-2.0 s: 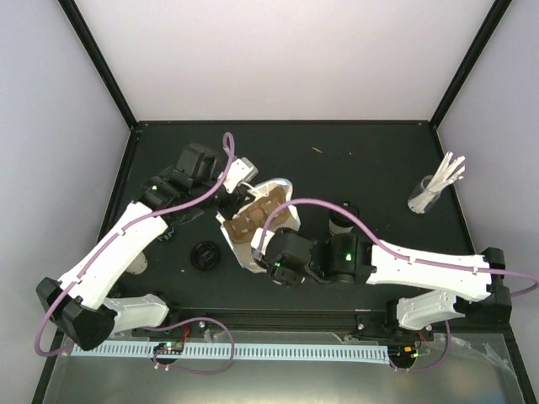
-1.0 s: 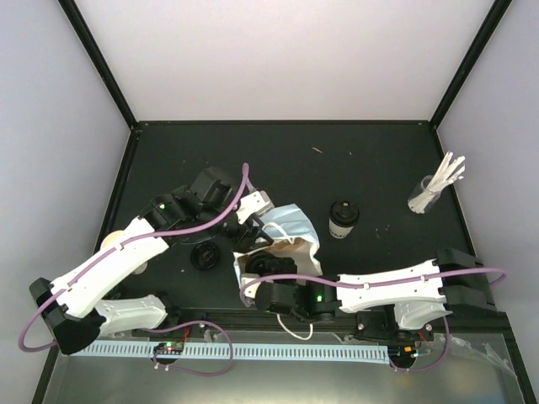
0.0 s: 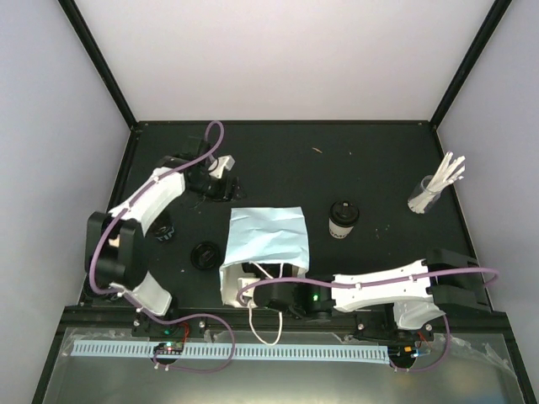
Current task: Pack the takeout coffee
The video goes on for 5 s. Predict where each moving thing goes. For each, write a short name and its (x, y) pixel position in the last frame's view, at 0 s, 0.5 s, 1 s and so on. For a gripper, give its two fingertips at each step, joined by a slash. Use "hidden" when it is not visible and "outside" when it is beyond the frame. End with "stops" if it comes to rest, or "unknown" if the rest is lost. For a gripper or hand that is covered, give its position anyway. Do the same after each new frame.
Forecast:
light blue paper bag: (265, 254) (264, 252) (266, 253) (264, 257) (263, 260) (259, 261) (257, 261) (258, 254) (259, 249) (257, 244) (256, 240)
black lidded coffee cup with lettering: (262, 264) (260, 258) (258, 254) hidden hidden hidden hidden hidden hidden hidden hidden
left gripper: (245, 187)/(241, 199) (249, 193)/(245, 204) (248, 200)/(242, 211) (247, 202)/(241, 212) (248, 204)/(242, 214) (248, 206)/(242, 216) (250, 207)/(244, 216) (239, 209)/(235, 215) (219, 243)/(218, 251) (215, 262)/(213, 268) (218, 262)/(215, 268)
right gripper: (253, 270)/(277, 265) (251, 265)/(275, 260) (247, 261)/(270, 256) (242, 262)/(266, 256) (240, 260)/(263, 254) (237, 256)/(261, 250) (235, 254)/(259, 247) (237, 248)/(261, 241) (238, 242)/(262, 235) (238, 237)/(262, 229) (237, 234)/(260, 227)

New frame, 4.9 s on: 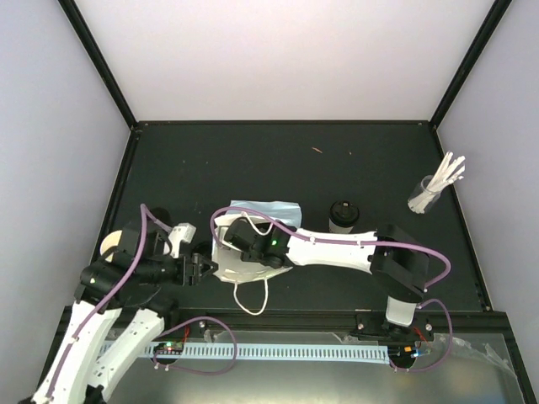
light blue paper bag: (256, 241) (254, 236) (258, 226) (260, 208) (262, 184) (259, 186) (258, 181) stops
brown cardboard cup carrier: hidden hidden (263, 222) (263, 213) (264, 197) stops
left gripper: (218, 265)/(216, 270) (216, 245)/(212, 251) (220, 223)/(218, 229) (227, 200)/(225, 206) (235, 177)/(233, 183) (234, 180)/(233, 185) (235, 182)/(233, 188) (230, 181)/(228, 185) (227, 168)/(224, 173) (233, 173)/(230, 179) (234, 180)/(231, 186)
right gripper: (237, 235)/(260, 227) (236, 231)/(259, 222) (239, 226)/(262, 216) (243, 213)/(265, 204) (247, 193)/(269, 187) (244, 198)/(266, 193) (245, 191)/(267, 187) (246, 186)/(268, 183) (246, 186)/(268, 183) (248, 187)/(270, 183) (248, 190)/(270, 186)

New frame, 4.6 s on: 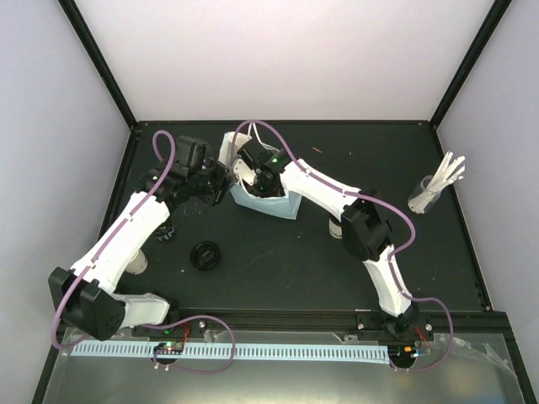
light blue paper bag: (261, 177) (263, 181) (264, 186) (264, 192) (265, 192) (261, 184) (260, 181) (261, 183) (272, 191) stops
brown cardboard cup carrier: (265, 193) (266, 196) (268, 200) (268, 205) (269, 205) (267, 198) (267, 195) (269, 196) (278, 206) (278, 207) (276, 203)
black lidded coffee cup with lettering: (259, 188) (259, 191) (259, 195) (259, 202) (260, 200) hidden hidden (264, 201) (267, 200) stops
left gripper: (235, 177)/(232, 183) (233, 181)/(230, 187) (231, 185)/(229, 190) (228, 184)/(226, 189) (229, 178)/(227, 183) (232, 185)/(229, 190) (234, 188)/(231, 193) (236, 192)/(233, 197) stops
right gripper: (248, 188)/(270, 183) (248, 191)/(270, 187) (248, 195)/(270, 191) (248, 201)/(270, 198) (249, 200)/(271, 196) (249, 198)/(271, 193) (250, 199)/(272, 194) (253, 201)/(275, 196) (254, 203)/(276, 195) (252, 201)/(272, 198) (246, 189)/(265, 202)

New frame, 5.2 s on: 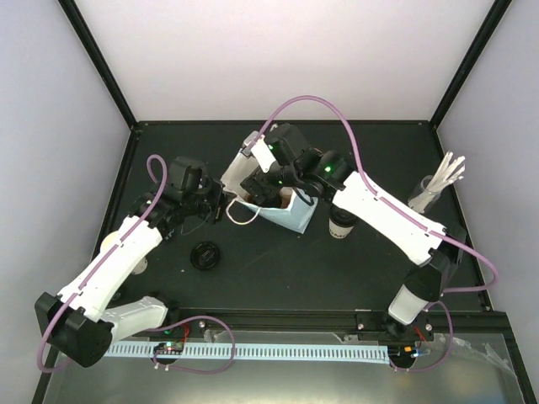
light blue paper bag: (270, 187) (266, 193) (266, 218) (264, 232) (268, 234) (271, 227) (266, 228) (267, 220) (268, 215) (271, 215) (273, 215)
black lidded coffee cup with lettering: (265, 195) (264, 198) (269, 215) (269, 228) hidden hidden (265, 224) (263, 214) (262, 209) stops
left gripper: (235, 195)/(232, 199) (232, 204)/(229, 208) (230, 231)/(227, 235) (229, 250)/(227, 254) (225, 244)/(222, 251) (224, 230)/(220, 244) (232, 232)/(229, 238) (230, 223)/(227, 229) (230, 220)/(228, 225) (233, 220)/(231, 225) (235, 220)/(234, 226)
right gripper: (244, 185)/(262, 203) (256, 180)/(272, 197) (280, 206)/(293, 224) (282, 240)/(292, 254) (271, 252)/(277, 266) (280, 240)/(283, 255) (271, 231)/(285, 246) (273, 220)/(288, 235) (284, 218)/(287, 233) (295, 229)/(285, 244) (280, 244)/(281, 260)

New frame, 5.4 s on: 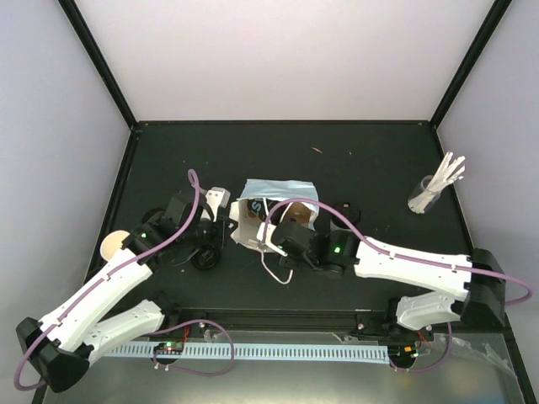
light blue paper bag: (275, 216) (277, 218) (276, 218) (274, 213) (273, 211) (275, 211) (276, 210) (276, 209) (271, 212) (263, 218) (259, 222)
brown cardboard cup carrier: (279, 212) (281, 214) (281, 211) (277, 204) (276, 202) (276, 202) (277, 203) (276, 202) (272, 206) (265, 212) (265, 214)
black lidded coffee cup with lettering: (267, 211) (269, 214) hidden (266, 207) (264, 210) (266, 210) (267, 210) (266, 209) (260, 212) (250, 214) (249, 216)
left gripper: (237, 222)/(236, 227) (238, 227)/(236, 232) (238, 230)/(236, 236) (240, 230)/(239, 235) (240, 228)/(238, 234) (230, 198)/(228, 208) (224, 171)/(222, 184) (238, 162)/(233, 172) (245, 166)/(239, 177) (247, 171)/(240, 181) (250, 173)/(244, 183)
right gripper: (269, 242)/(280, 262) (263, 239)/(278, 246) (259, 241)/(278, 232) (257, 234)/(272, 247) (259, 227)/(271, 244) (259, 227)/(270, 246) (258, 227)/(268, 247) (255, 224)/(265, 245) (246, 233)/(257, 250) (243, 234)/(254, 251) (236, 235)/(249, 248)

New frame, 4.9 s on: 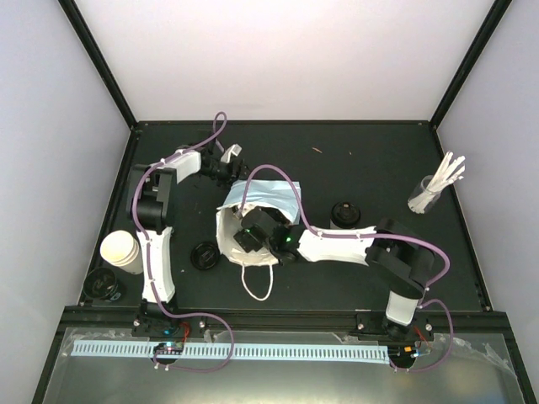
light blue paper bag: (259, 222) (260, 222) (267, 224) (275, 225) (276, 232) (274, 236) (272, 234) (269, 232) (267, 225) (263, 212) (259, 210)
brown cardboard cup carrier: (264, 214) (266, 214) (271, 216) (274, 215) (275, 221) (275, 226) (272, 226) (270, 226) (266, 225) (262, 221) (261, 217)
black lidded coffee cup with lettering: (249, 216) (250, 216) (254, 216) (258, 215) (260, 224) (259, 232) (257, 235) (256, 237) (257, 228) (265, 198) (277, 178)
left gripper: (250, 173)/(243, 183) (251, 175)/(244, 185) (252, 177)/(246, 187) (248, 176)/(242, 185) (233, 177)/(229, 188) (218, 184)/(217, 196) (226, 191)/(224, 201) (234, 198)/(231, 205) (238, 203)/(235, 208) (234, 203)/(230, 208) (229, 202)/(227, 208)
right gripper: (235, 236)/(248, 251) (239, 230)/(257, 228) (247, 228)/(266, 215) (253, 226)/(272, 213) (255, 235)/(273, 220) (255, 242)/(272, 227) (254, 245)/(270, 229) (253, 247)/(268, 230) (260, 236)/(266, 217) (282, 202)/(273, 180) (297, 183)/(287, 160)

